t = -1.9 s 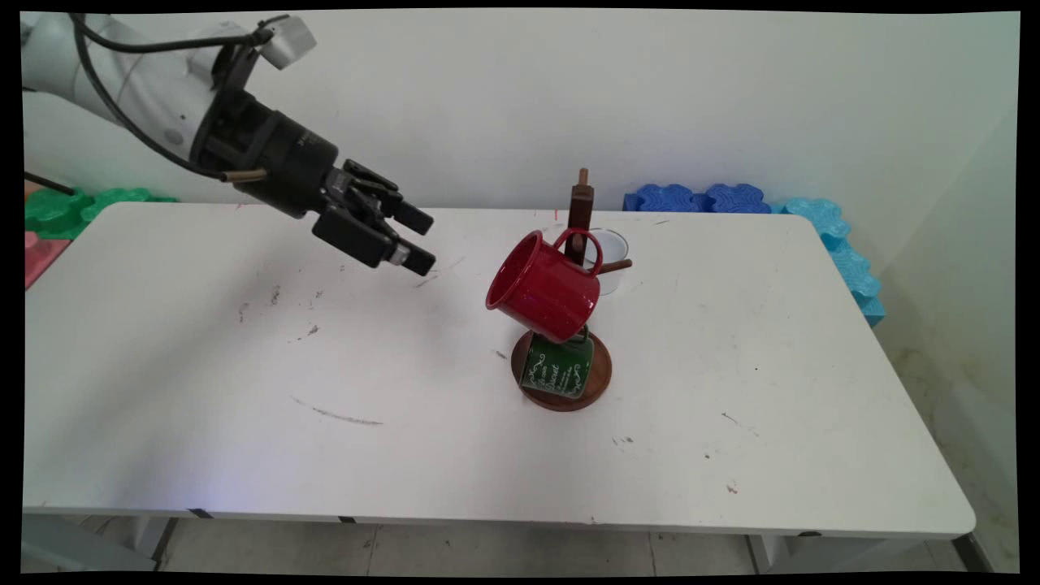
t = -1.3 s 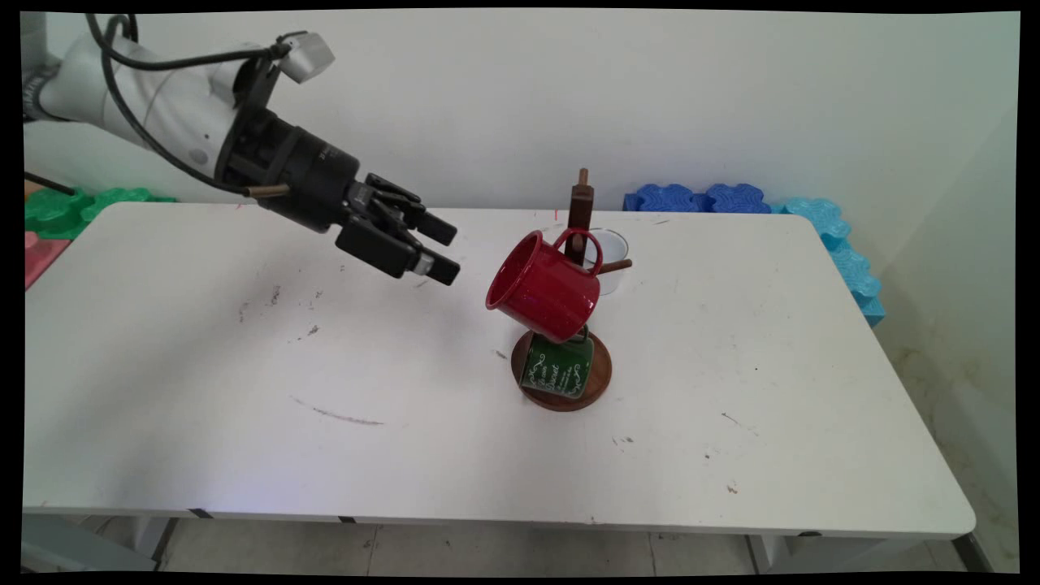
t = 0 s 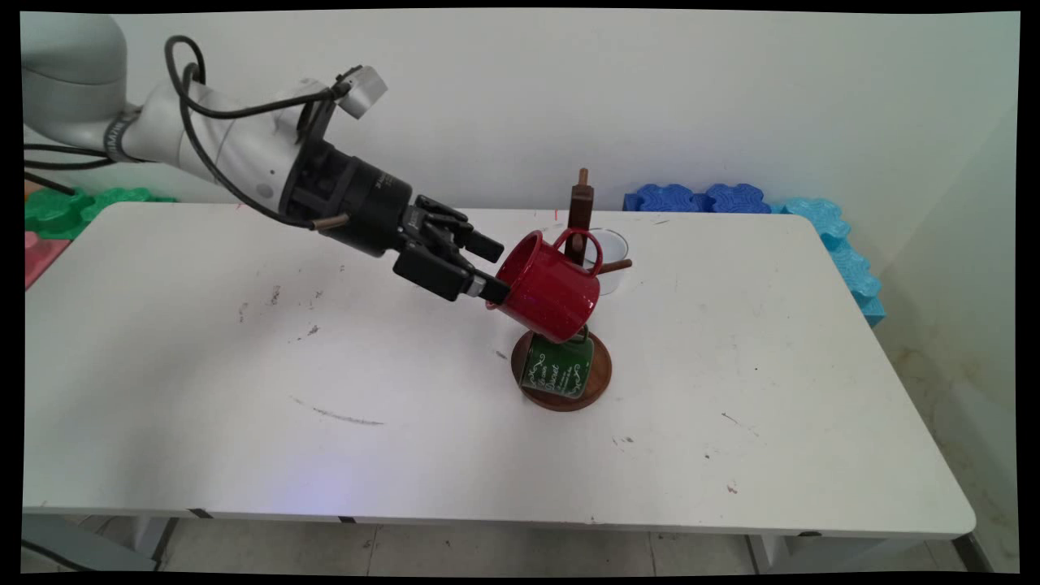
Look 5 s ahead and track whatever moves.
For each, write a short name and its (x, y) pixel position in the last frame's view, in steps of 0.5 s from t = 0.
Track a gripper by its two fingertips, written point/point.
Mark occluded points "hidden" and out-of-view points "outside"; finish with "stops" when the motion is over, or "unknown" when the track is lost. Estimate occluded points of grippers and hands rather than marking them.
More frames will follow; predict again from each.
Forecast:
red mug: (546, 286) (546, 286) (546, 286) (547, 284) (551, 277) (555, 269) (558, 264) (558, 263) stops
robot gripper: (505, 296)/(499, 253) (515, 293)/(509, 252) (525, 291)/(519, 250) (534, 288)/(528, 250) (540, 284)/(534, 257) (546, 280)/(540, 264) (549, 277)/(545, 267) (550, 275)/(545, 266) stops

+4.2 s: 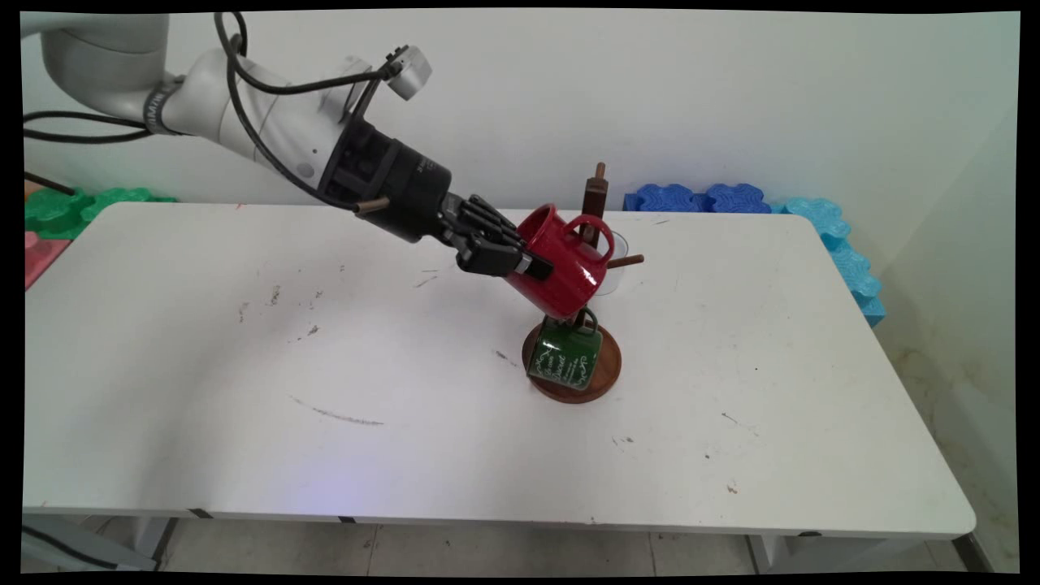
red mug: (559, 262) (563, 261) (568, 260) (571, 261) (573, 263) (575, 267) (584, 268) (594, 271) (603, 278) (611, 289) (610, 300)
green patterned mug: (565, 351) (568, 352) (570, 352) (575, 354) (583, 357) (585, 357) stops
robot gripper: (551, 271)/(546, 263) (555, 271)/(550, 263) (558, 270)/(553, 262) (561, 271)/(556, 263) (563, 275)/(558, 266) (565, 279)/(560, 270) (574, 281)/(569, 271) (585, 284)/(580, 274) (595, 291)/(590, 281) (602, 303)/(598, 293) (601, 315)/(596, 306)

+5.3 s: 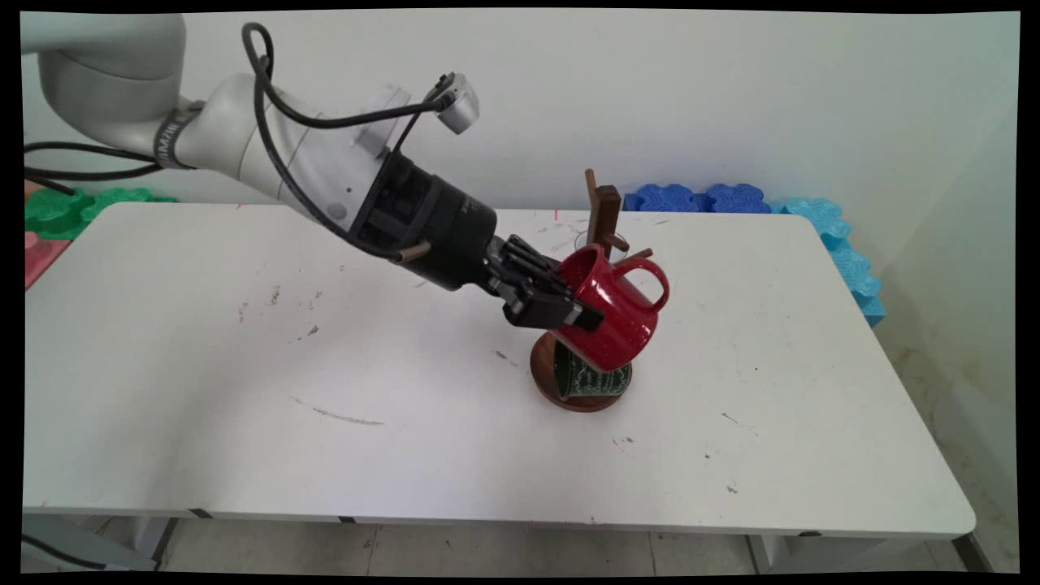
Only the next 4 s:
red mug: (609, 307) (574, 315) (527, 313) (478, 301) (445, 281) (429, 263) (420, 256) (416, 259) (418, 270)
robot gripper: (600, 323)/(595, 314) (565, 331)/(561, 321) (516, 333)/(513, 323) (468, 322)/(467, 312) (436, 302)/(436, 292) (423, 284)/(423, 275) (415, 276)/(415, 267) (414, 278)/(414, 269) (416, 289)/(416, 279)

